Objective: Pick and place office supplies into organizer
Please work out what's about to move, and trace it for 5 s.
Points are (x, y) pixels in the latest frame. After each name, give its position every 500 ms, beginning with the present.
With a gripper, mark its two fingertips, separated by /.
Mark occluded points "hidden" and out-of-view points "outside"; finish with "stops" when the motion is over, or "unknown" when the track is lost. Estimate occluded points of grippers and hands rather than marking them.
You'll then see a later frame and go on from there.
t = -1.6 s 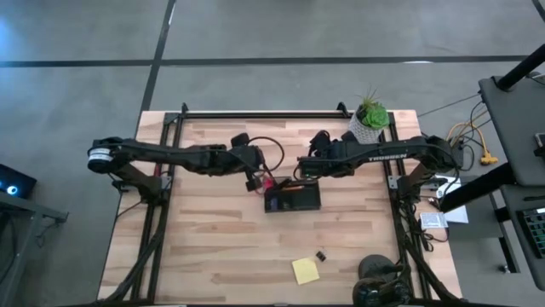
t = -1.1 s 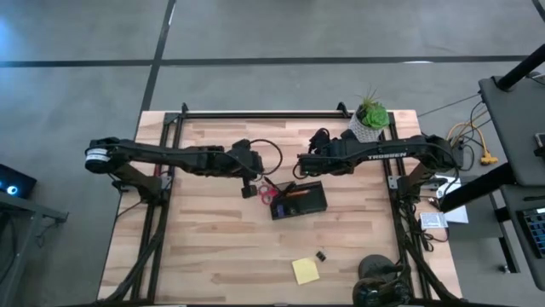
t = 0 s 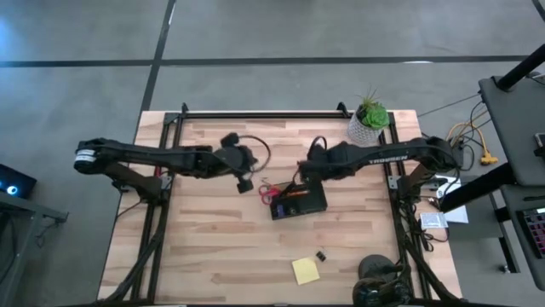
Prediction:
black binder clip: (321, 256) (321, 256) (321, 256) hidden hidden hidden hidden hidden hidden hidden (292, 211)
robot's left gripper: (258, 160)/(258, 160) (239, 154)/(242, 160) (241, 168)/(243, 174) stops
robot's right gripper: (322, 166)/(325, 163) (329, 238)/(333, 230) (324, 256)/(330, 248) (319, 256)/(325, 249) (322, 259)/(327, 251) (319, 260)/(325, 253) (319, 261)/(325, 255) (320, 260)/(324, 255) (325, 256)/(326, 254) (315, 243)/(315, 243) (296, 214)/(297, 214)

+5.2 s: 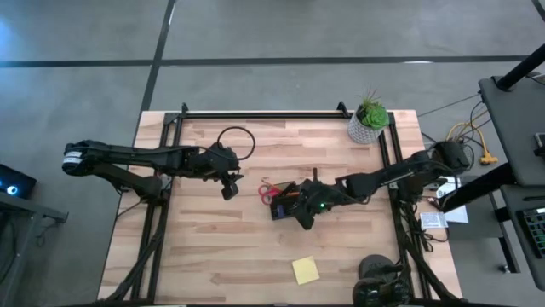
robot's left gripper: (240, 168)/(243, 174) (240, 168)/(243, 174) (240, 168)/(243, 174) (240, 168)/(243, 174) (255, 188)/(255, 195) (262, 227)/(261, 234) (291, 259)/(291, 266) (302, 271)/(302, 278) (295, 267)/(296, 274) (294, 267)/(296, 273) (295, 262)/(297, 269)
robot's right gripper: (294, 211)/(294, 211) (286, 211)/(286, 211) (285, 211)/(287, 207) (309, 234)/(310, 229) (320, 262)/(322, 257) (321, 274)/(321, 268) (325, 281)/(325, 275) (321, 280)/(320, 274) (314, 268)/(314, 258) (311, 262)/(312, 252) (310, 269)/(311, 259)

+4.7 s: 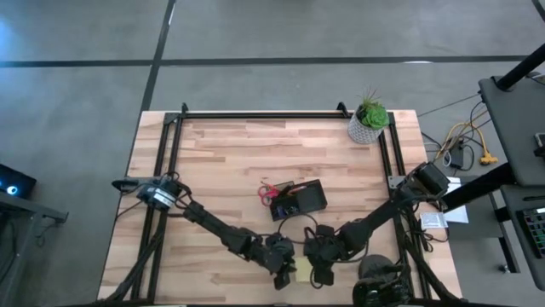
yellow sticky note pad: (307, 269) (306, 270) (305, 271) (304, 272) (305, 271) (310, 251) (317, 214) (318, 198) (315, 198) (311, 199) (310, 198)
robot's left gripper: (295, 263)/(296, 270) (295, 262)/(297, 269) (298, 263)/(299, 270) (294, 271)/(295, 278) (292, 269)/(293, 276) (282, 265)/(284, 272) (283, 264)/(285, 271) (285, 263)/(287, 270) (284, 264)/(286, 270) (284, 260)/(286, 267) (285, 259)/(287, 266)
robot's right gripper: (313, 266)/(313, 256) (309, 271)/(310, 261) (308, 270)/(308, 261) (307, 265)/(308, 260) (306, 263)/(306, 263) (307, 248)/(307, 248) (328, 198)/(328, 198) (320, 186)/(320, 186) (330, 213)/(330, 213) (321, 218)/(321, 218) (313, 205)/(313, 205)

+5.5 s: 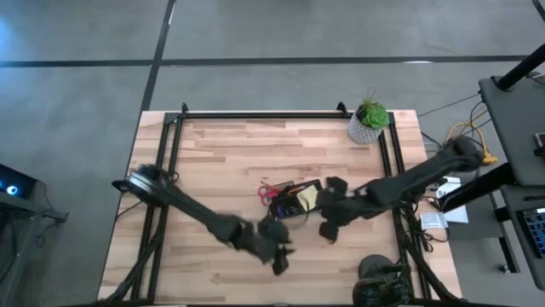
robot's left gripper: (292, 245)/(294, 252) (280, 212)/(281, 221) (278, 224)/(277, 233) (240, 204)/(237, 212) (216, 190)/(214, 197) (210, 190)/(207, 196) (211, 190)/(209, 196) (212, 189)/(210, 194) (214, 190)/(212, 196) stops
robot's right gripper: (313, 209)/(313, 209) (344, 199)/(344, 199) (354, 221)/(354, 221) (373, 201)/(373, 201) (376, 197)/(376, 197) (380, 195)/(380, 195) (376, 191)/(376, 191) (380, 197)/(380, 197) (376, 218)/(376, 218) (361, 199)/(361, 199) (357, 184)/(357, 184)

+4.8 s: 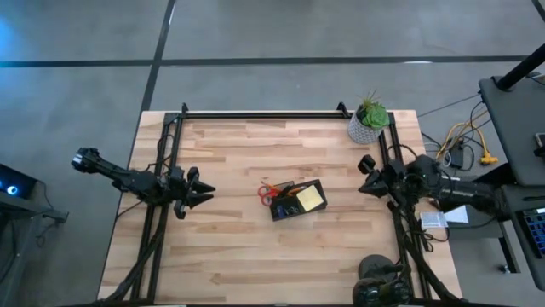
robot's left gripper: (216, 192)/(215, 198) (216, 183)/(215, 189) (211, 173)/(210, 180) (220, 153)/(221, 160) (214, 155)/(214, 161) (217, 170)/(217, 176) (216, 181)/(216, 187) stops
robot's right gripper: (359, 191)/(359, 191) (355, 172)/(355, 172) (353, 165)/(353, 165) (354, 158)/(353, 158) (353, 160)/(353, 160) (352, 158)/(352, 158) (350, 158)/(350, 158) (349, 161)/(349, 161) (357, 198)/(357, 198) (355, 201)/(355, 201) (349, 189)/(349, 189)

